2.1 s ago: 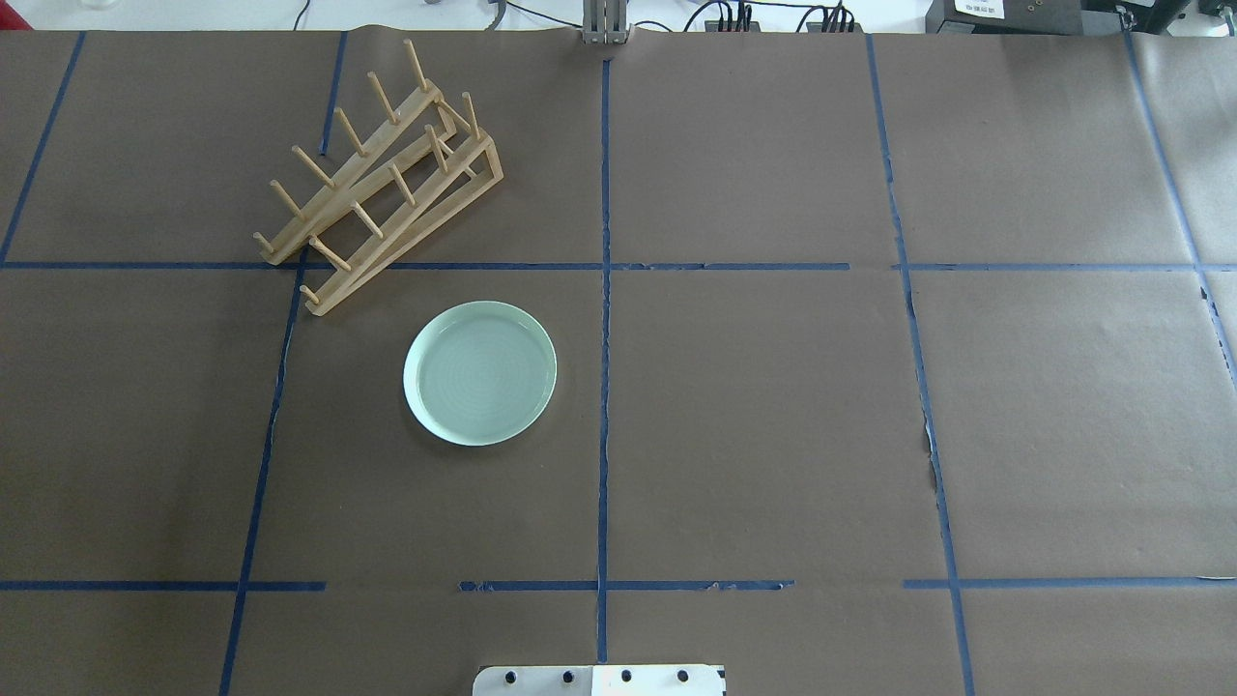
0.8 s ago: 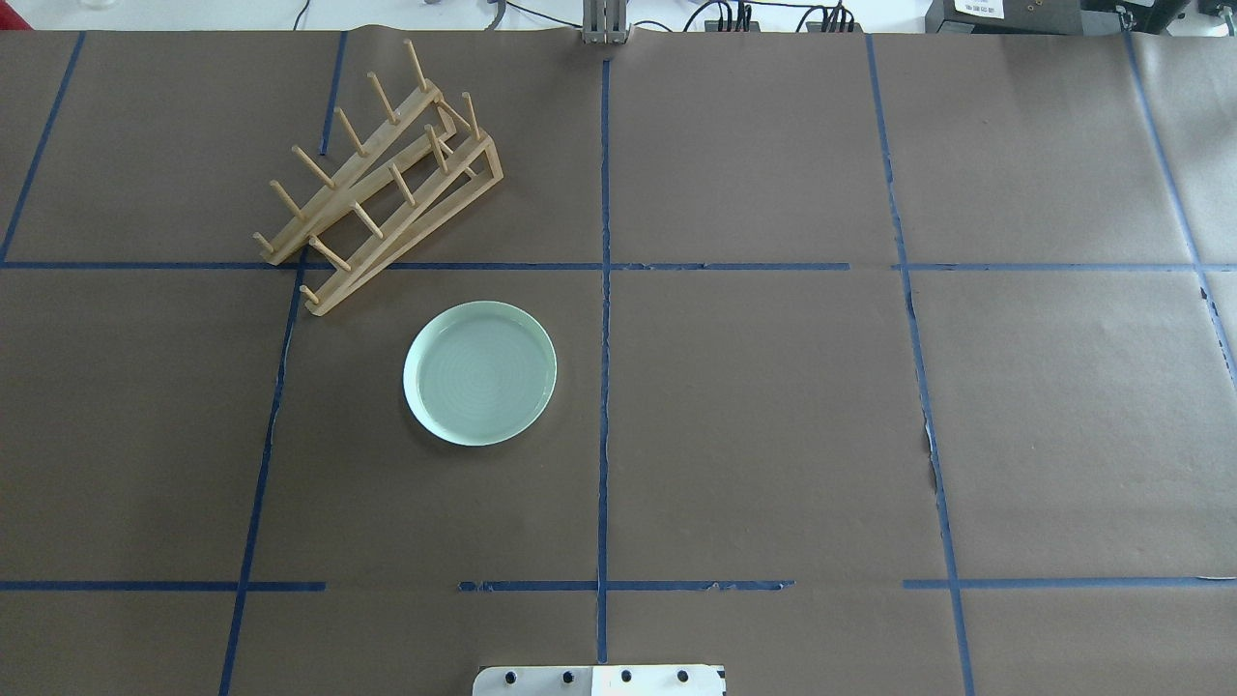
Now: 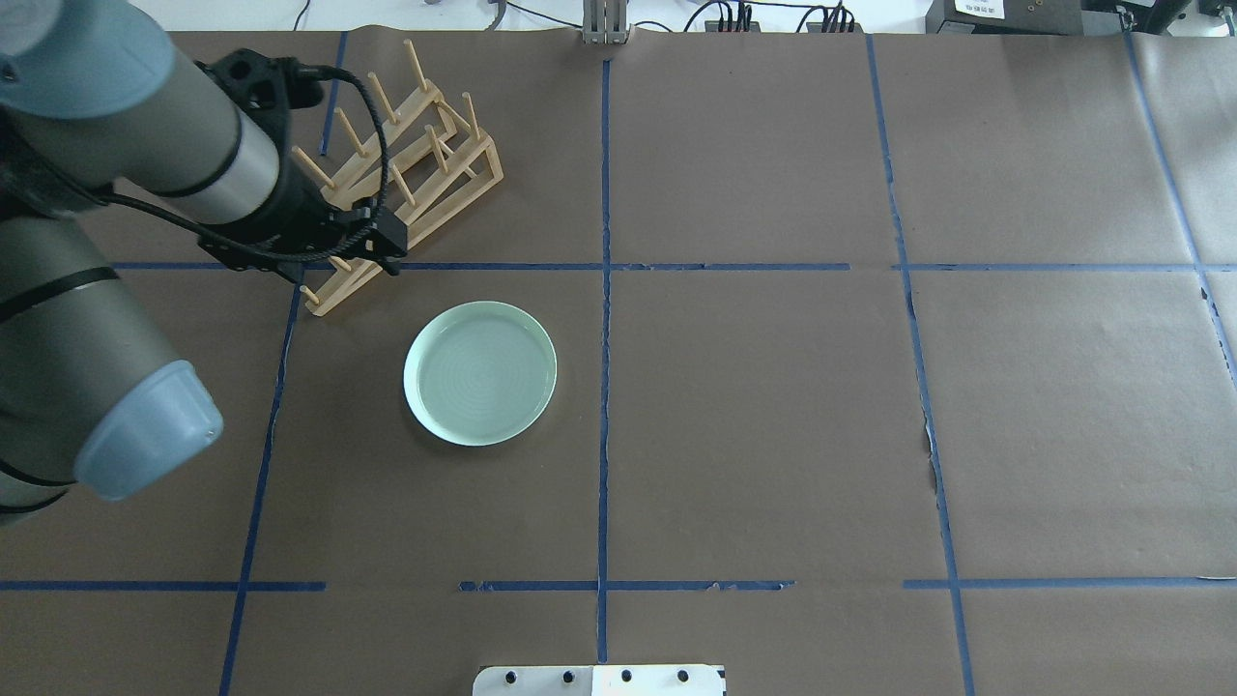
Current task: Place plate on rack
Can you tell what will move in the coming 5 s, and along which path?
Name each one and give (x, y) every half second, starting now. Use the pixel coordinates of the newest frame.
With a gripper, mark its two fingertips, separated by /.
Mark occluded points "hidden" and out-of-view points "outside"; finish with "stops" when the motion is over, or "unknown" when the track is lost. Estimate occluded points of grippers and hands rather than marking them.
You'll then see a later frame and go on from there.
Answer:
pale green plate: (479, 373) (479, 373) (479, 373) (479, 373) (479, 373) (479, 373) (479, 378) (474, 372) (459, 334) (444, 242) (429, 126)
robot's left gripper: (294, 269)/(384, 263) (407, 327)/(490, 329) (464, 361)/(538, 360) (503, 374)/(574, 370) (508, 376)/(578, 372) (519, 384)/(575, 381) (540, 385)/(560, 384) (556, 378)/(561, 378) (541, 331)/(543, 330) (474, 156)/(476, 155) outside

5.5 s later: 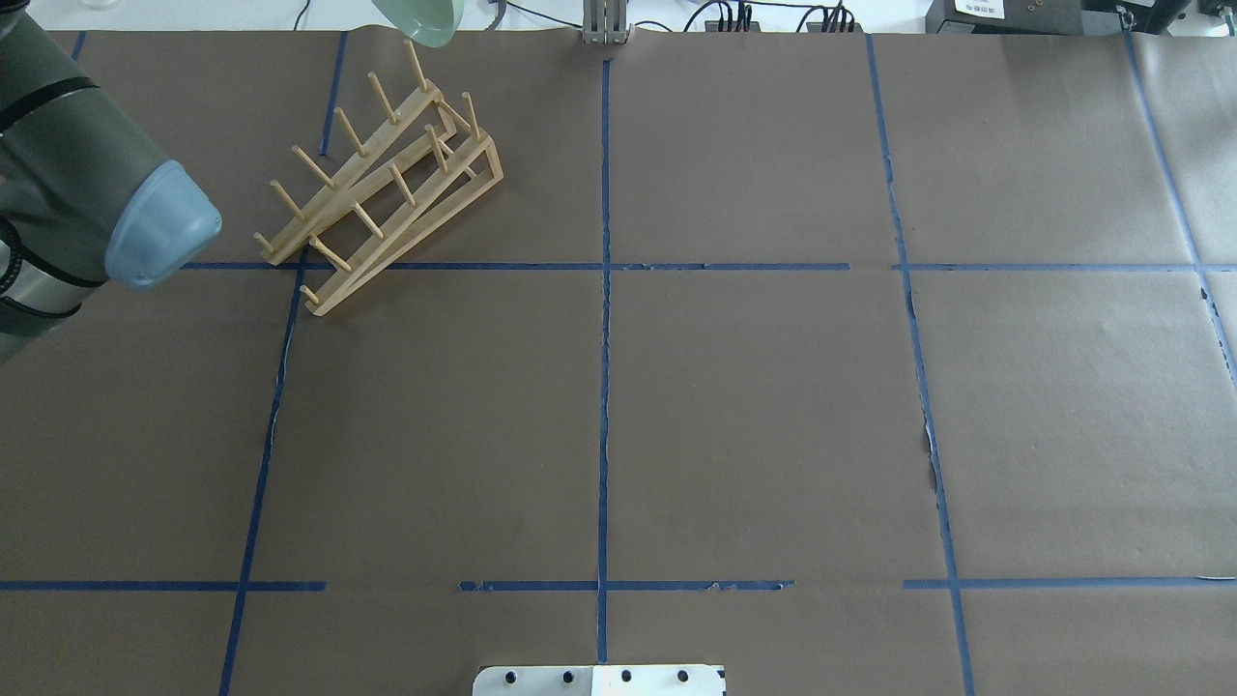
pale green plate: (414, 0) (403, 0) (396, 11) (398, 24) (403, 42) (408, 59) (416, 75) (421, 82) stops
robot's left gripper: outside outside outside outside outside outside (406, 29)/(407, 27) (408, 47)/(414, 29) (395, 78)/(419, 20) (368, 69)/(414, 37) (276, 29)/(343, 22)

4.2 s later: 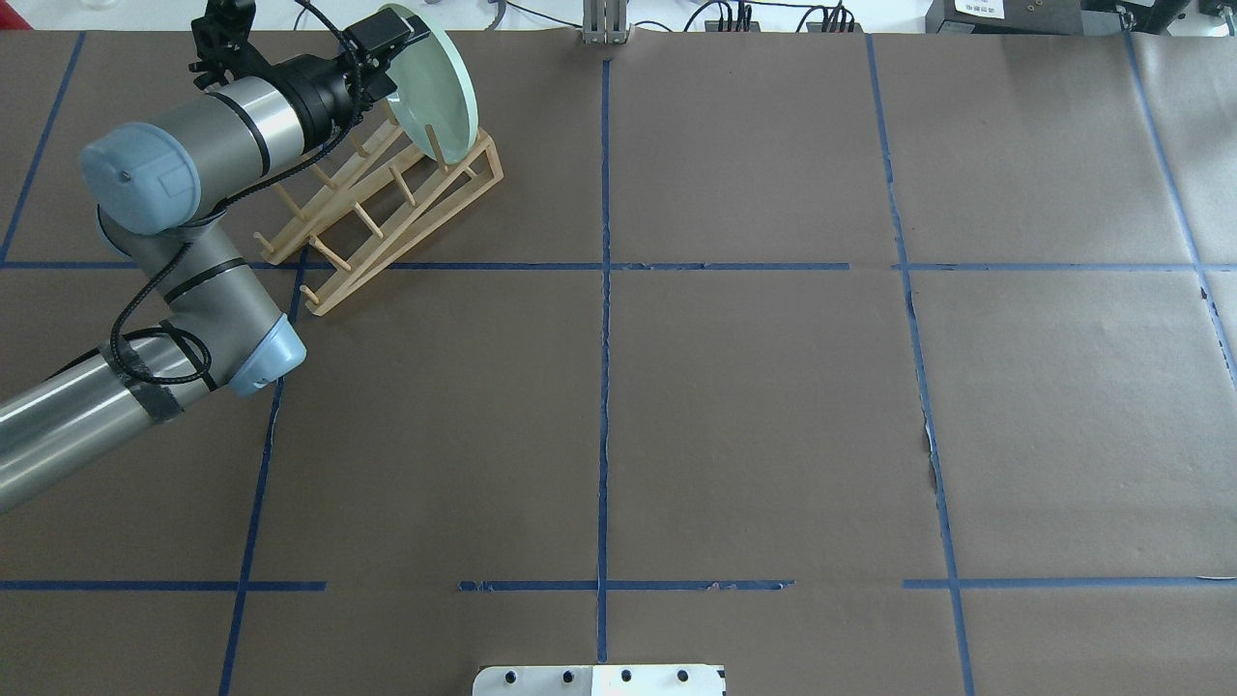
robot's left gripper: (392, 78)/(423, 27) (347, 53)/(401, 28) (240, 40)/(307, 36) (61, 22)/(135, 35) outside outside outside outside stops

